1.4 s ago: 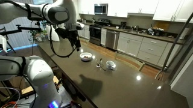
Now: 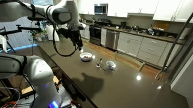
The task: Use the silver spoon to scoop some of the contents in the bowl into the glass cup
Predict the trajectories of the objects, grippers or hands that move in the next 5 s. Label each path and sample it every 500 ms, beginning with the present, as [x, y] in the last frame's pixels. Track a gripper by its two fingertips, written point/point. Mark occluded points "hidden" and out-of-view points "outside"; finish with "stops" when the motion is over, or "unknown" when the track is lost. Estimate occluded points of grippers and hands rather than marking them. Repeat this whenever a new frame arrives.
gripper: [80, 50]/[75, 46] [86, 50]/[82, 46] [91, 51]/[88, 47] [93, 53]/[90, 48] [93, 55]/[90, 50] [97, 59]/[94, 53] [99, 59]/[96, 53] [100, 60]/[96, 54] [103, 62]/[99, 56] [104, 62]/[102, 58] [105, 63]/[102, 58]

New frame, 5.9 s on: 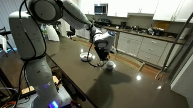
silver spoon: [100, 62] [100, 62] [100, 62] [100, 62] [100, 62] [100, 62] [100, 62] [100, 59] [99, 56] [97, 53] [94, 50]
gripper: [102, 61]/[102, 61] [103, 63]/[101, 60] [103, 63]/[100, 58] [101, 63]/[99, 58] [100, 61]/[100, 60] [100, 60]/[100, 60] [99, 59]/[99, 59] [99, 57]/[99, 57] [99, 54]/[99, 53] [98, 50]/[98, 50] [94, 47]/[94, 47]

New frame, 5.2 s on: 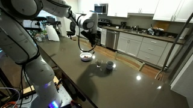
silver spoon: [93, 49] [90, 50] [88, 52] [86, 53] [87, 54] [89, 54] [89, 54] [90, 54] [89, 55] [88, 55] [86, 55]
gripper: [92, 47]/[92, 47] [89, 48]/[89, 47] [86, 50]/[86, 50] [86, 51]/[86, 51] [88, 52]/[88, 52] [90, 53]/[89, 53] [90, 53]/[90, 52] [91, 53]/[91, 52] [90, 53]/[90, 53] [89, 53]/[88, 53] [87, 53]/[87, 53]

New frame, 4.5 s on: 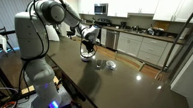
silver spoon: [88, 55] [86, 55] [86, 55] [86, 55] [86, 56] [86, 55] [87, 55] [87, 54] [88, 54] [88, 53] [89, 51]
gripper: [89, 53]/[88, 53] [87, 53]/[87, 53] [87, 54]/[86, 54] [87, 55]/[87, 55] [87, 56]/[87, 55] [88, 55]/[88, 55] [88, 54]/[88, 54] [89, 53]/[89, 53] [90, 53]/[89, 53] [90, 52]/[90, 52] [91, 50]/[91, 50]

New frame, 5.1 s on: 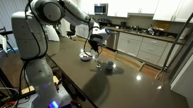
silver spoon: [90, 50] [90, 50] [91, 52] [93, 54] [95, 55] [98, 57] [99, 58] [99, 58] [100, 59] stops
gripper: [92, 50]/[91, 49] [92, 49]/[92, 49] [92, 51]/[92, 51] [94, 52]/[94, 52] [96, 54]/[96, 53] [99, 55]/[99, 55] [99, 56]/[99, 56] [99, 57]/[99, 56] [100, 57]/[100, 57] stops

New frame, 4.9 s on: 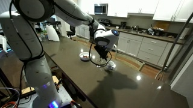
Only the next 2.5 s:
silver spoon: [100, 60] [99, 60] [98, 61] stops
gripper: [101, 58]/[101, 58] [100, 58]/[100, 58] [98, 59]/[98, 59] [98, 60]/[98, 60] [99, 61]/[97, 59] [100, 61]/[96, 57]

